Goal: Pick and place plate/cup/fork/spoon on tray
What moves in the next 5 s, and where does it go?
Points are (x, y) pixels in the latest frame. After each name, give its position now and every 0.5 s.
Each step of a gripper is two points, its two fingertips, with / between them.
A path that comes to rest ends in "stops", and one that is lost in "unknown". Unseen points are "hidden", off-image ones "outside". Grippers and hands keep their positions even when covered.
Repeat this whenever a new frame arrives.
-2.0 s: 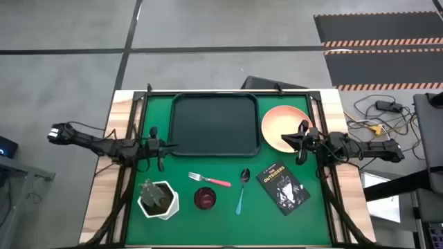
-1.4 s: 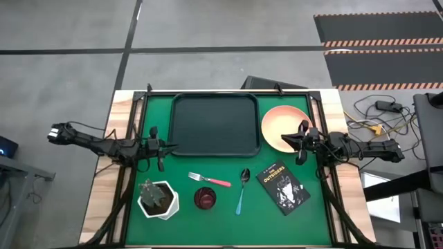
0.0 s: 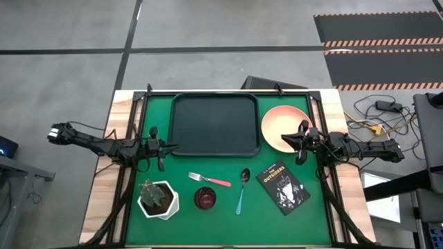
robot's left gripper: (178, 146)/(178, 147) (177, 142)/(177, 143) (171, 136)/(171, 136) (164, 123)/(164, 124) (156, 112)/(156, 113) stops
robot's right gripper: (279, 139)/(279, 139) (283, 134)/(283, 134) (286, 130)/(286, 130) (280, 127)/(280, 127) (251, 129)/(251, 129) (218, 138)/(218, 138) (207, 169)/(207, 168) (203, 176)/(203, 176) (201, 180)/(200, 172) (197, 187)/(197, 178) (201, 189)/(201, 180)

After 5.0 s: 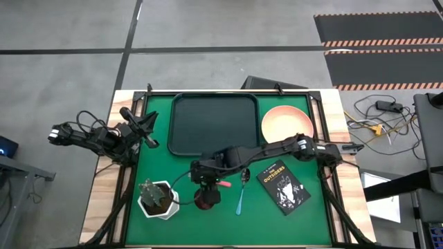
dark red cup: (205, 199) (205, 199) (205, 199) (204, 199) (203, 198) (202, 187) (200, 148) (197, 113) (200, 110) (203, 106) (205, 104)
robot's right gripper: (201, 189)/(201, 180) (202, 193)/(201, 184) (200, 194)/(199, 187) (200, 192)/(199, 189) (200, 189)/(200, 189) (201, 178)/(201, 178) (202, 136)/(202, 136) (201, 97)/(201, 97) (198, 89)/(198, 89) (207, 91)/(207, 91) (210, 92)/(211, 91)

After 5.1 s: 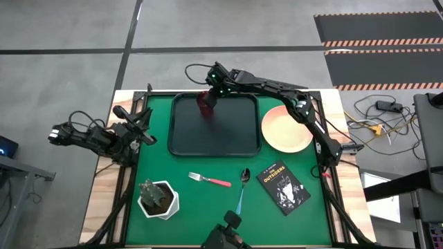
dark red cup: (206, 104) (206, 104) (206, 104) (192, 106) (188, 105) (186, 101) stops
robot's right gripper: (210, 92)/(211, 90) (221, 93)/(223, 91) (213, 102)/(213, 102) (201, 98)/(201, 98) (197, 110)/(197, 110) (190, 104)/(190, 104) (194, 121)/(194, 121) (216, 130)/(216, 130) (251, 126)/(251, 126) (271, 136)/(272, 136) (267, 144)/(272, 140)

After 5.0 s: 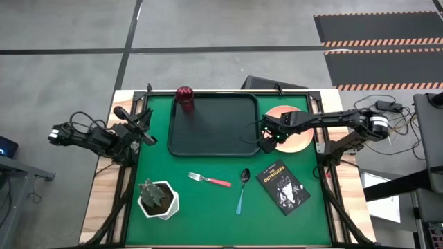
orange plate: (287, 129) (287, 129) (288, 129) (288, 127) (289, 125) (281, 120) (261, 108) (236, 109) (228, 113) (225, 117) (223, 119)
robot's right gripper: (267, 144)/(272, 140) (266, 146)/(271, 142) (268, 145)/(271, 142) (269, 143)/(270, 143) (270, 142)/(271, 142) (267, 130)/(267, 130) (250, 126)/(250, 126) (227, 129)/(227, 129) (216, 136)/(216, 136) (216, 140)/(216, 140) (218, 141)/(218, 139)

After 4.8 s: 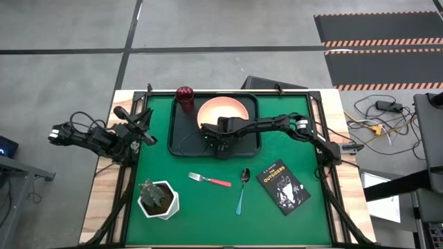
robot's left gripper: (150, 109)/(151, 110) (150, 109)/(151, 110) (150, 109)/(151, 110) (150, 110)/(151, 110) (150, 110)/(151, 111) (151, 139)/(151, 140) (169, 145)/(169, 147) (198, 141)/(197, 147) (219, 154)/(219, 159) (215, 173)/(215, 178) (214, 178)/(213, 183)
robot's right gripper: (218, 141)/(218, 140) (219, 142)/(219, 137) (210, 155)/(210, 149) (214, 169)/(213, 163) (233, 144)/(234, 139) (251, 137)/(252, 132) (253, 137)/(254, 132) stops

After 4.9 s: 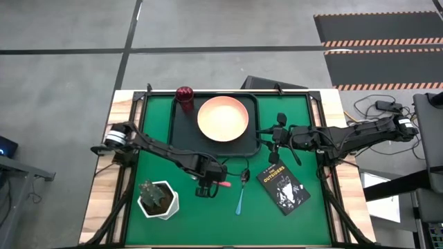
pink-handled fork: (210, 180) (210, 180) hidden hidden hidden hidden (188, 134) stops
robot's left gripper: (214, 178)/(213, 183) (216, 181)/(215, 185) (215, 181)/(214, 182) (206, 158)/(205, 159) (191, 140)/(190, 140) (191, 135)/(189, 135) stops

